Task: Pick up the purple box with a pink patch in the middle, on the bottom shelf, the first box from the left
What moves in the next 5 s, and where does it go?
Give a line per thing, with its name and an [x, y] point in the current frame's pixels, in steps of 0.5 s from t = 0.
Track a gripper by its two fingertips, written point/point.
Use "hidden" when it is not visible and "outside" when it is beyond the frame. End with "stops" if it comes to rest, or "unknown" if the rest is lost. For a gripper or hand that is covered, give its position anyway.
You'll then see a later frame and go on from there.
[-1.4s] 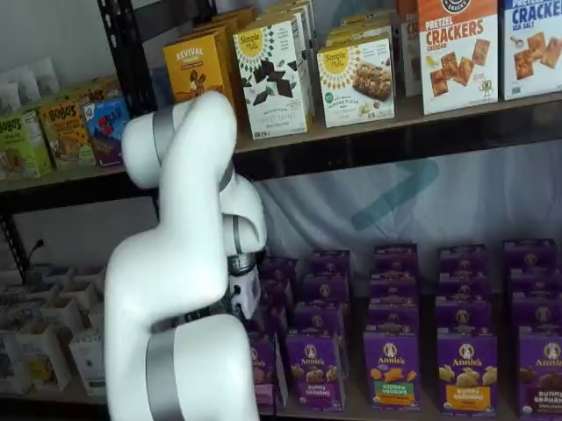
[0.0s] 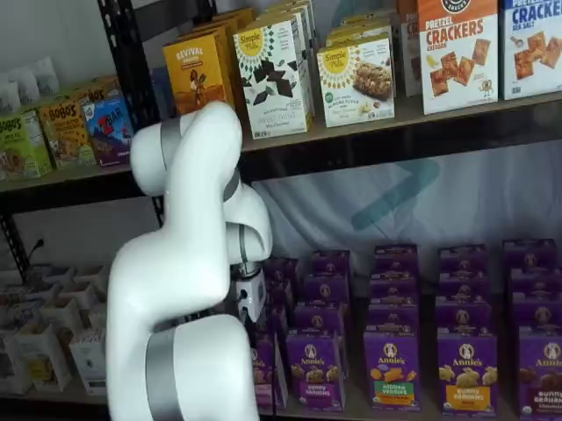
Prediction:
gripper: [252, 344]/[262, 319] [252, 350]/[262, 325] [254, 356]/[263, 331] [255, 361]/[264, 336] [254, 363]/[262, 342] [255, 363]/[262, 345] [257, 361]/[262, 347] [257, 360]/[262, 349] [258, 359]/[261, 350] [255, 362]/[259, 352] [251, 364]/[255, 354]

